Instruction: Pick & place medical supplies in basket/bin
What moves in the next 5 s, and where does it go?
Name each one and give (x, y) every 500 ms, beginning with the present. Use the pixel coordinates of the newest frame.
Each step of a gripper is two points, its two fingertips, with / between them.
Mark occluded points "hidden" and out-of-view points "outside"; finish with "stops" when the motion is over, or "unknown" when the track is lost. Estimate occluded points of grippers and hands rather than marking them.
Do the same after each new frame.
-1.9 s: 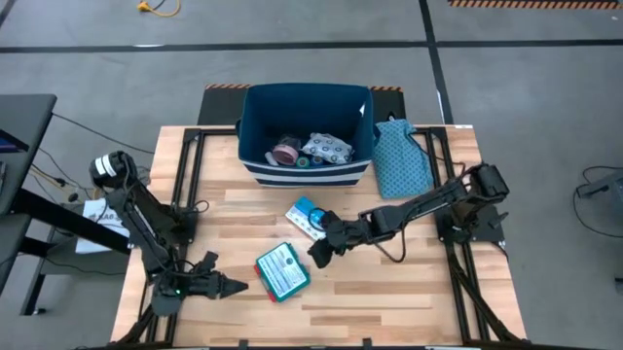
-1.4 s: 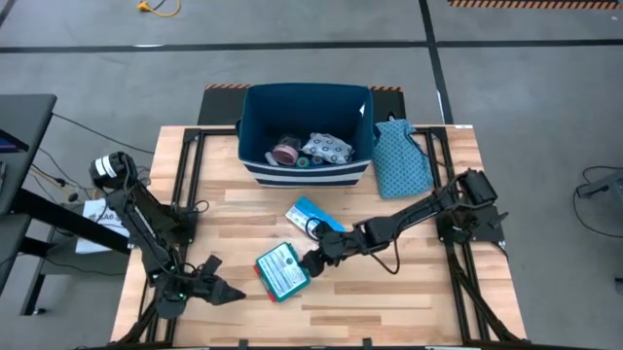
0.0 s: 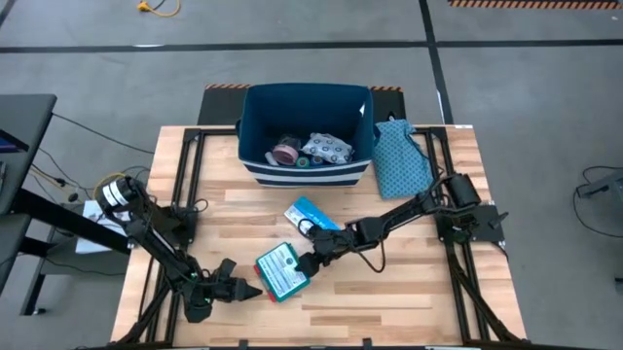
teal first aid case with red latches: (282, 272) (282, 272) (282, 272) (286, 270) (284, 269) (281, 269) (281, 273) (273, 261) (261, 243) (244, 219) (248, 182)
robot's left gripper: (255, 294)/(262, 293) (260, 285)/(268, 284) (264, 280)/(274, 278) (270, 272)/(280, 271) (276, 267)/(285, 267) (283, 264)/(291, 265) (283, 269)/(288, 270) (285, 266)/(287, 269) (266, 233)/(263, 239) (251, 217)/(246, 227) (248, 164)/(251, 174)
robot's right gripper: (296, 270)/(305, 264) (296, 268)/(305, 262) (295, 268)/(304, 262) (294, 269)/(303, 263) (293, 270)/(302, 264) (292, 272)/(300, 265) (299, 286)/(304, 279) (301, 285)/(304, 278) (306, 249)/(306, 235) (309, 240)/(310, 224) (317, 217)/(322, 203)

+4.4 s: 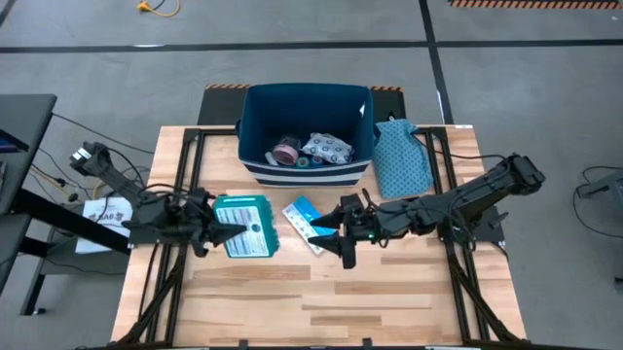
teal first aid case with red latches: (244, 227) (244, 188) (262, 158) (279, 129) (296, 99) (294, 109) (292, 118) (291, 127) (294, 134) (297, 138) (301, 145)
robot's left gripper: (251, 217)/(246, 226) (251, 182)/(251, 193) (268, 120)/(272, 128) (293, 91)/(298, 97) (296, 94)/(302, 101) (294, 106)/(299, 113) (293, 120)/(299, 126) (290, 121)/(298, 131) (289, 123)/(297, 134) (292, 118)/(299, 131) (299, 93)/(306, 108)
robot's right gripper: (308, 239)/(310, 223) (313, 225)/(318, 211) (330, 178)/(336, 163) (346, 159)/(354, 146) (350, 155)/(358, 141) stops

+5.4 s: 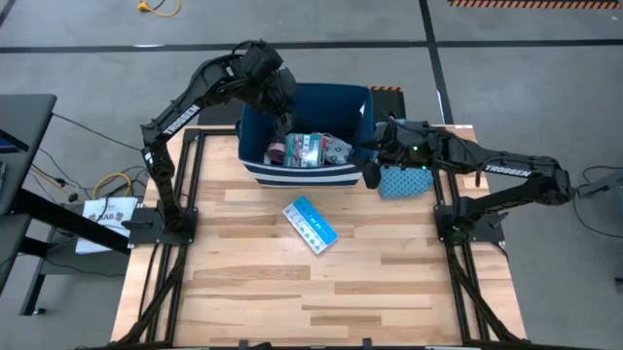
blue and white flat box: (311, 225) (311, 225) (311, 225) (311, 225) (311, 225) (311, 225) (311, 225) (311, 225) (311, 225) (311, 225) (297, 240)
robot's left gripper: (296, 104)/(302, 120) (293, 110)/(298, 125) (280, 128)/(281, 150) (253, 176)/(250, 197) (253, 206)/(251, 222) (260, 218)/(264, 225) (262, 230)/(269, 236) (271, 243)/(271, 257) (275, 234)/(281, 245) (281, 234)/(286, 245) (280, 235)/(285, 245)
robot's right gripper: (346, 158)/(354, 144) (345, 163)/(352, 148) (344, 159)/(352, 146) (330, 189)/(337, 175) (316, 223)/(326, 211) (322, 219)/(336, 212) (321, 220)/(334, 213) (324, 230)/(333, 218) (324, 215)/(335, 206) (318, 226)/(328, 216) (303, 251)/(311, 241)

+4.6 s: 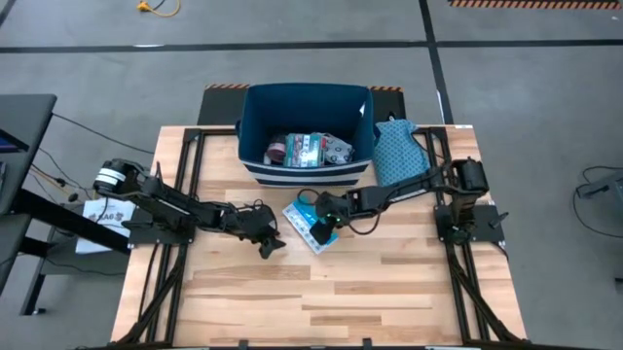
blue and white flat box: (311, 225) (294, 244) (290, 249) (291, 249) (293, 250) (296, 250) (286, 256) (284, 259) (286, 256) (289, 230) (289, 195)
robot's left gripper: (281, 235)/(286, 245) (280, 235)/(285, 246) (280, 238)/(284, 249) (276, 248)/(279, 259) (278, 251)/(281, 262) (283, 254)/(286, 264) (285, 255)/(288, 264) (286, 258)/(287, 262) (292, 256)/(292, 260) (294, 233)/(292, 238) (292, 196)/(291, 204)
robot's right gripper: (316, 230)/(325, 220) (302, 255)/(309, 244) (298, 261)/(306, 252) (299, 259)/(308, 252) (298, 258)/(308, 252) (301, 262)/(312, 256) (280, 272)/(289, 266) (291, 282)/(299, 273) (306, 277)/(312, 265) (322, 272)/(323, 257) (327, 250)/(331, 234)

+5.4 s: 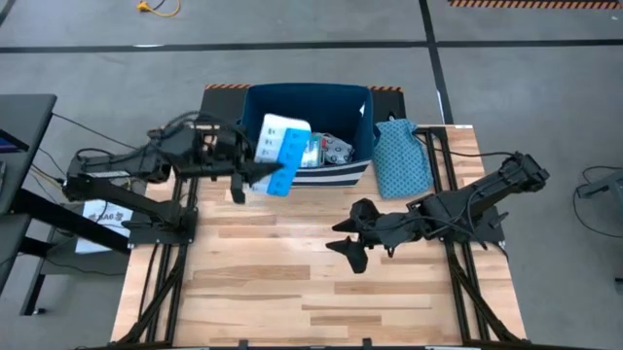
blue and white flat box: (280, 156) (302, 124) (322, 99) (320, 119) (325, 132) (328, 142) (327, 142) (334, 142) (341, 145) stops
robot's left gripper: (282, 155)/(283, 164) (301, 125)/(302, 131) (323, 99)/(325, 103) (323, 120)/(326, 124) (314, 127)/(317, 132) (322, 126)/(325, 139) (310, 95)/(316, 113) (287, 132)/(286, 155) (250, 168)/(247, 187) (239, 193)/(234, 212) (241, 204)/(233, 222)
robot's right gripper: (326, 245)/(332, 230) (330, 226)/(338, 211) (342, 190)/(352, 176) (347, 176)/(355, 162) (345, 172)/(353, 158) (345, 174)/(353, 160) (343, 173)/(351, 159) (338, 172)/(343, 156) (354, 210)/(351, 192) (370, 232)/(367, 216) (372, 249)/(364, 231)

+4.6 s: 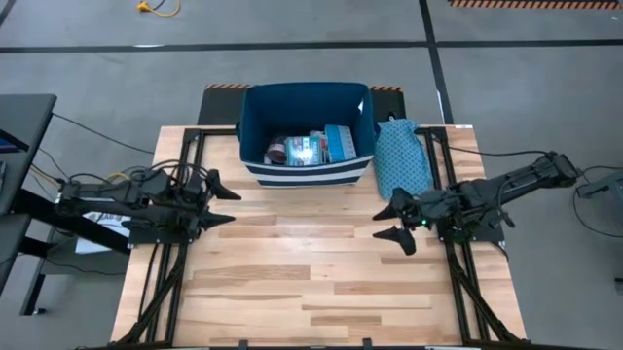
robot's left gripper: (241, 198)/(236, 217) (241, 204)/(232, 223) (237, 204)/(225, 225) (243, 215)/(229, 234) (239, 222)/(223, 241) (234, 219)/(220, 239) (238, 213)/(229, 232) (244, 210)/(239, 225) stops
robot's right gripper: (373, 235)/(371, 219) (375, 249)/(367, 231) (419, 229)/(407, 209) (419, 227)/(408, 210) (408, 231)/(398, 215) stops

